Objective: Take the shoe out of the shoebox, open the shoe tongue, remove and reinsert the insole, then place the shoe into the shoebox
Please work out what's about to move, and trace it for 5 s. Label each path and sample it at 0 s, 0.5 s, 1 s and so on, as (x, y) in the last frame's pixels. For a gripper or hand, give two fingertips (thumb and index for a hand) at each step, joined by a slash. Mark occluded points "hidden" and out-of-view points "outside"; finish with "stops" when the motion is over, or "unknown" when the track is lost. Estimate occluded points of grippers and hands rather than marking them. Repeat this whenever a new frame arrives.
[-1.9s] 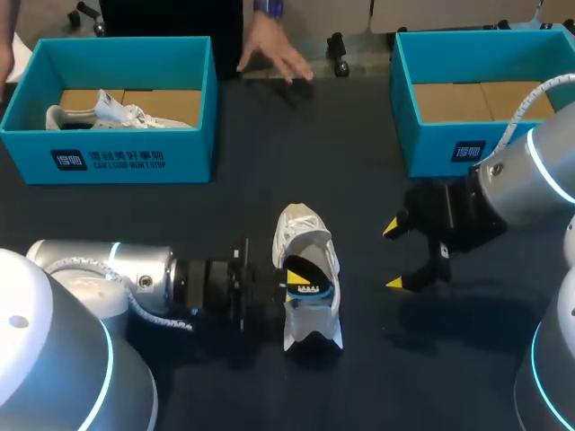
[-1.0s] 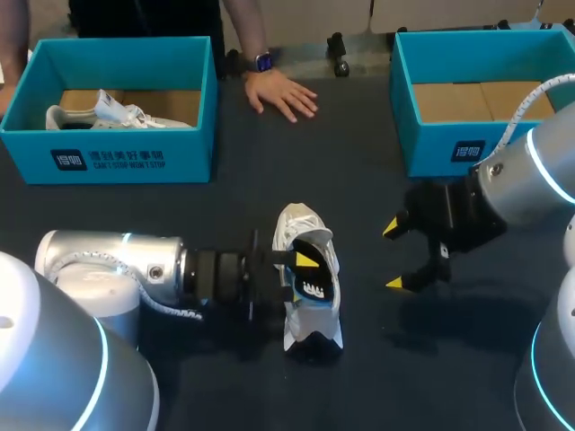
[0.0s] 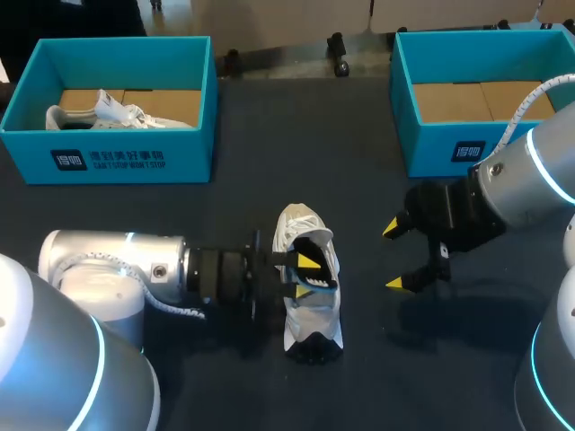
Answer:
robot's left gripper: (319, 269)/(318, 283) (306, 286)/(305, 290) (312, 274)/(312, 276) (313, 274)/(312, 285) (309, 282)/(307, 294) (305, 281)/(304, 283) (311, 271)/(307, 295) (305, 292)/(304, 295) (311, 290)/(310, 294) (307, 272)/(303, 295) (300, 294)/(300, 295)

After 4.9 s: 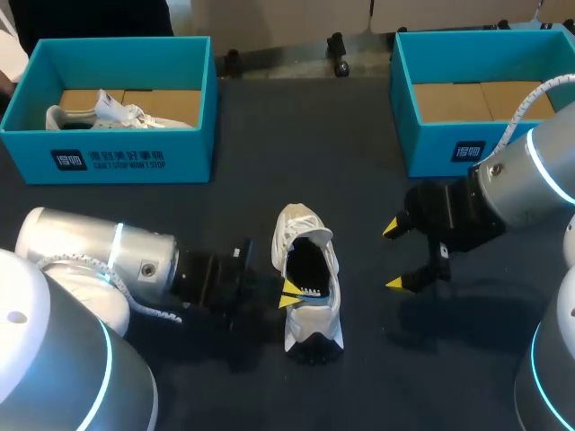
robot's left gripper: (301, 295)/(300, 297) (308, 278)/(303, 299) (306, 265)/(300, 294) (294, 279)/(293, 280) (284, 278)/(283, 278) (282, 280)/(281, 281) (288, 282)/(288, 282) (296, 280)/(295, 281) (301, 295)/(300, 295) (311, 303)/(310, 303) (302, 300)/(301, 300)

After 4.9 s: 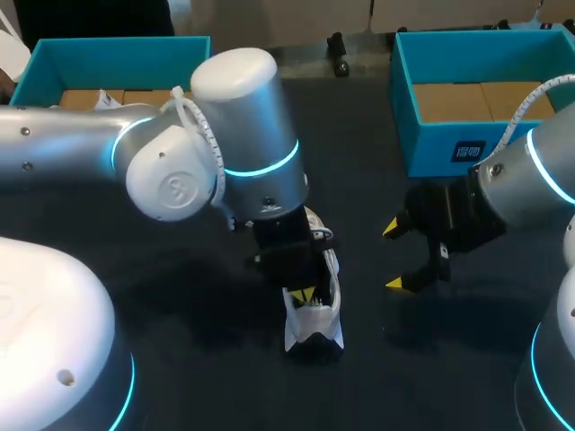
robot's left gripper: (306, 297)/(305, 297) (303, 309)/(302, 309) (308, 317)/(308, 317) (317, 302)/(316, 302) (312, 315)/(311, 315) (315, 299)/(314, 300) (307, 269)/(301, 270) (322, 267)/(280, 275) (328, 265)/(278, 273) (331, 264)/(280, 271) (335, 265)/(284, 273)

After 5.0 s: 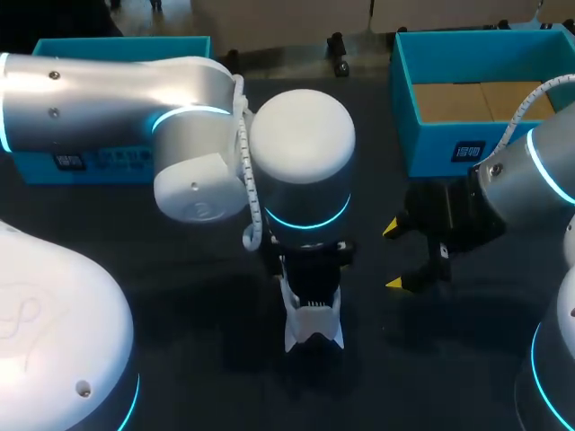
robot's left gripper: (335, 265)/(284, 273) (336, 250)/(283, 258) (327, 219)/(274, 230) (325, 214)/(279, 220) (317, 220)/(287, 223) (314, 231)/(288, 232) (311, 242)/(288, 242) (313, 253)/(289, 254) (315, 254)/(293, 256) (316, 256)/(294, 260) (318, 264)/(296, 269)

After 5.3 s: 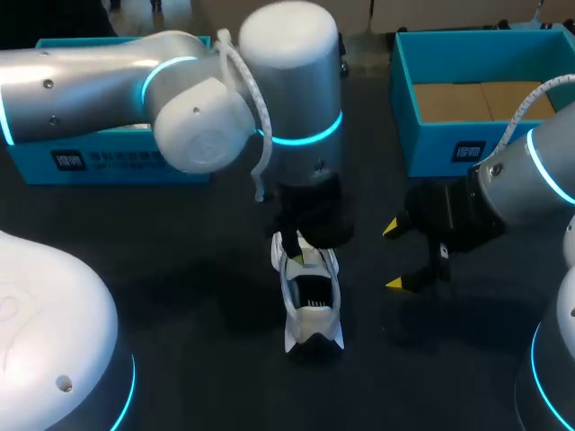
white sneaker: (308, 280) (308, 280) (308, 280) (308, 280) (308, 280) (308, 280) (308, 280) (310, 282) (309, 284) (307, 279) (301, 257)
hand on the right: outside outside outside (135, 35)/(148, 37) (123, 36)/(137, 38) (114, 35)/(129, 38) (115, 34)/(130, 36) (116, 31)/(129, 34) outside outside (32, 16)/(23, 34)
robot's left gripper: (329, 247)/(302, 260) (331, 240)/(285, 263) (313, 240)/(281, 278) (295, 253)/(287, 302) (301, 285)/(308, 338) (307, 297)/(312, 349) (313, 307)/(316, 357) (321, 319)/(325, 360) (322, 335)/(324, 358) (320, 330)/(323, 351) (314, 309)/(317, 330)

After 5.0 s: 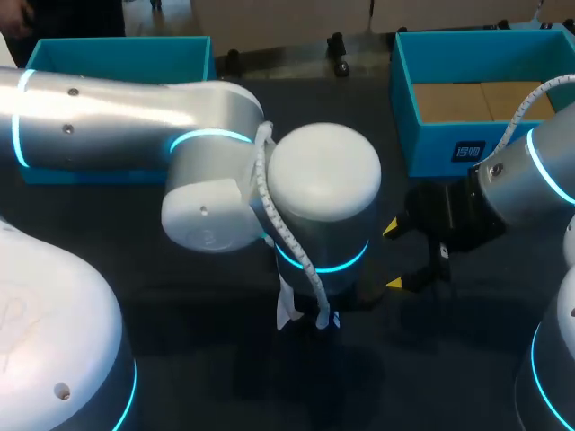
white sneaker: (301, 257) (292, 229) (286, 211) (283, 199) (264, 166) (225, 124) (182, 102) (140, 81) (112, 64) (93, 52) (74, 40)
robot's left gripper: (314, 309)/(317, 330) (308, 274)/(312, 295) (303, 265)/(306, 286) (298, 260)/(301, 281) (279, 219)/(280, 238) (230, 174)/(230, 193) (175, 150)/(174, 167) (136, 121)/(137, 137) (101, 102)/(101, 117) (73, 93)/(71, 107) (67, 77)/(66, 91)

